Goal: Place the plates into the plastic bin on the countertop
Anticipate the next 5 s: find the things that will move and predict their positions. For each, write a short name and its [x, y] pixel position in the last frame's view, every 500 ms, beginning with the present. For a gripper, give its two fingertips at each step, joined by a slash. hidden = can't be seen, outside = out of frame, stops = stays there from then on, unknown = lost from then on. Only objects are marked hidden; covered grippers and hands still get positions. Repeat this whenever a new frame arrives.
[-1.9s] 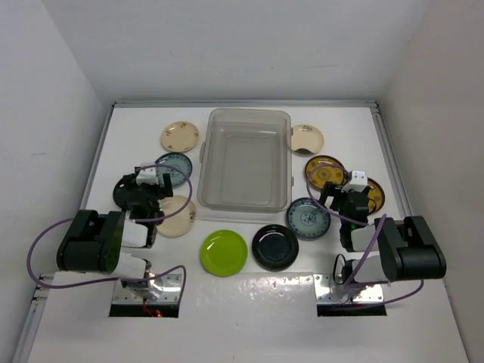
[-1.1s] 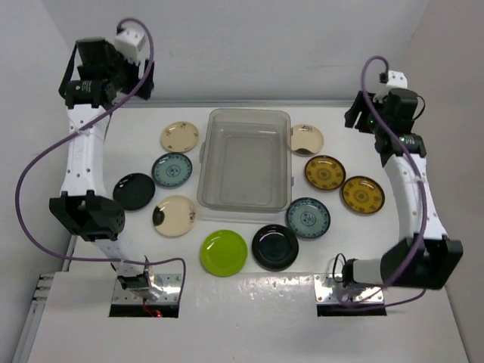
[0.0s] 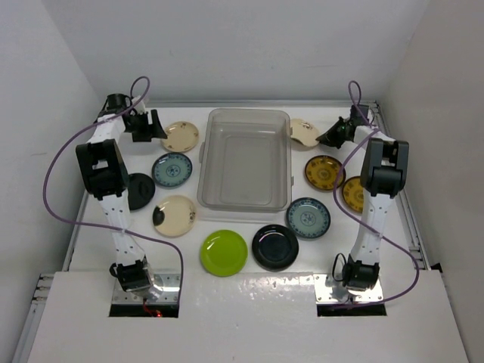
cream plate with dark patch: [303, 133] [314, 120] [248, 154] [245, 161] [245, 161] [245, 161] hidden hidden hidden hidden hidden
cream floral plate: [180, 137] [180, 137] [180, 137] [184, 134] [184, 121] [238, 154] [245, 161] [246, 162] [246, 162] [246, 162] hidden
yellow patterned plate: [363, 195] [363, 195] [363, 195] [363, 195] [363, 195] [363, 195] [363, 195] [362, 191] [360, 168] [286, 122] [257, 151]
robot's left gripper: [152, 139]/[167, 136] [157, 137]/[171, 134] [163, 136]/[172, 134] [172, 136]/[172, 136] [155, 89]/[155, 89] [234, 133]/[234, 133] [225, 144]/[235, 147] [200, 119]/[215, 124] [141, 108]/[159, 109] [118, 128]/[136, 125] [116, 132]/[134, 129]
robot's right gripper: [320, 141]/[320, 141] [335, 119]/[335, 119] [262, 141]/[262, 141] [255, 147]/[272, 148] [281, 131]/[303, 134] [350, 173]/[361, 186] [371, 199]/[376, 217] [369, 207]/[369, 209] [384, 173]/[384, 173] [285, 135]/[285, 135] [257, 153]/[270, 155]

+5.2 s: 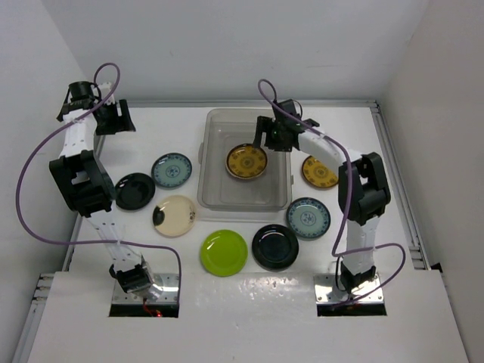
yellow patterned plate: [322, 171] [322, 171] [322, 158] [301, 142] [247, 153] [246, 160] [246, 160] [246, 160] [246, 160] hidden hidden
blue patterned plate: [308, 218] [308, 218] [308, 218] [308, 218] [308, 218] [308, 218] [308, 216] [315, 197] [304, 143] [252, 150] [247, 160]
robot's left gripper: [116, 132]/[134, 129] [115, 131]/[133, 128] [115, 132]/[133, 130] [112, 136]/[130, 133] [115, 142]/[133, 139] [121, 152]/[140, 149] [125, 154]/[143, 151] [126, 155]/[144, 153] [128, 156]/[146, 154] [147, 159]/[164, 158] [155, 161]/[163, 162]
robot's right gripper: [257, 145]/[276, 148] [340, 171]/[349, 183] [334, 178]/[334, 178] [322, 124]/[322, 124] [266, 157]/[266, 157] [258, 144]/[279, 145] [325, 216]/[339, 229] [334, 218]/[334, 218] [318, 131]/[318, 131] [268, 158]/[269, 158] [256, 154]/[273, 157]

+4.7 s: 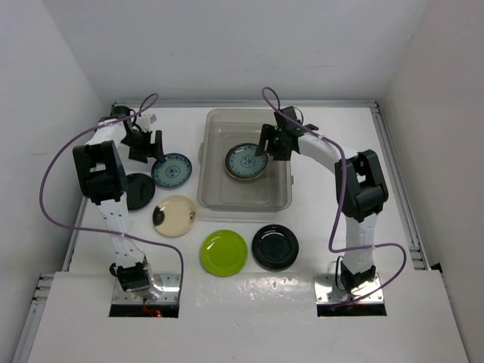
blue patterned plate: [172, 170] [176, 171] [196, 168] [221, 164] [245, 160] [245, 160] [245, 160] hidden hidden hidden hidden
black plate: [275, 247] [275, 247] [275, 247] [275, 247] [275, 247] [268, 238] [259, 228] [251, 192] [247, 165] [246, 160] [246, 160]
black plate: [134, 191] [134, 191] [134, 191] [134, 191] [134, 191] [134, 191] [134, 191] [134, 191] [134, 191] [134, 191] [158, 148]
robot's left gripper: [149, 161]/[165, 160] [163, 166]/[163, 166] [155, 129]/[155, 129] [220, 115]/[220, 115] [229, 148]/[233, 149] [213, 135]/[226, 142] [149, 124]/[166, 128] [120, 152]/[137, 152] [140, 175]/[156, 177] [93, 188]/[112, 183] [123, 195]/[123, 195]
robot's right gripper: [258, 154]/[273, 157] [262, 151]/[280, 154] [287, 152]/[305, 157] [308, 177]/[326, 185] [292, 231]/[307, 237] [290, 253]/[291, 253] [283, 229]/[283, 229] [266, 147]/[266, 147] [258, 151]/[276, 154] [267, 190]/[287, 188] [270, 186]/[290, 185]

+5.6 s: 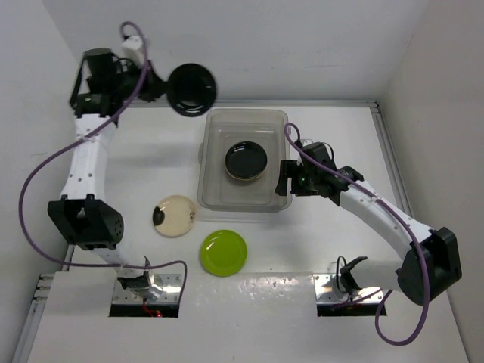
black plate: [191, 90] [239, 141] [246, 158] stops
lime green plate: [224, 253] [224, 253] [224, 253] [224, 253] [213, 234] [207, 201] [252, 157] stops
cream plate with dark patch: [175, 216] [175, 216] [175, 216] [175, 216] [175, 216] [175, 216] [175, 216] [175, 216] [180, 217] [162, 168] [208, 137]
robot's left gripper: [167, 87]/[167, 87] [229, 137]/[229, 137] [218, 141]/[233, 146] [126, 131]/[152, 136] [116, 162]/[142, 165] [124, 170]/[145, 173] [143, 194]/[161, 197] [146, 204]/[163, 207] [161, 209]/[163, 210] [154, 178]/[154, 178] [197, 88]/[197, 88]
robot's right gripper: [278, 189]/[297, 189] [281, 191]/[300, 191] [264, 212]/[283, 206] [237, 249]/[251, 240] [235, 245]/[235, 245] [225, 190]/[225, 190] [273, 147]/[273, 147] [256, 152]/[273, 155] [261, 154]/[279, 156] [273, 155]/[292, 157] [295, 154]/[314, 159]

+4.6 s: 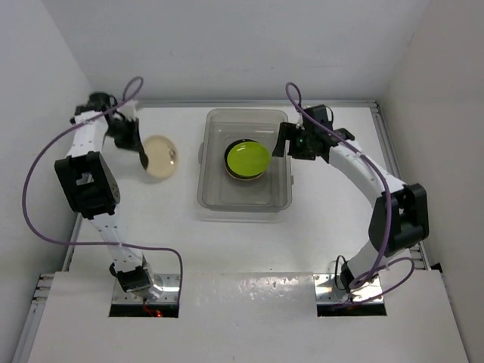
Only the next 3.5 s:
cream plate with dark patch: [158, 157] [219, 133] [245, 136] [246, 157] stops
robot's left gripper: [145, 150]/[145, 150] [217, 96]/[217, 96] [232, 131]/[232, 131] [222, 151]/[235, 153] [197, 117]/[216, 124] [144, 128]/[166, 131] [116, 137]/[141, 138] [107, 158]/[133, 159]
robot's right gripper: [275, 153]/[294, 155] [302, 155]/[322, 160] [310, 164]/[330, 170] [295, 167]/[308, 169] [271, 169]/[271, 169] [265, 171]/[265, 171] [282, 162]/[308, 165] [365, 185]/[391, 203]

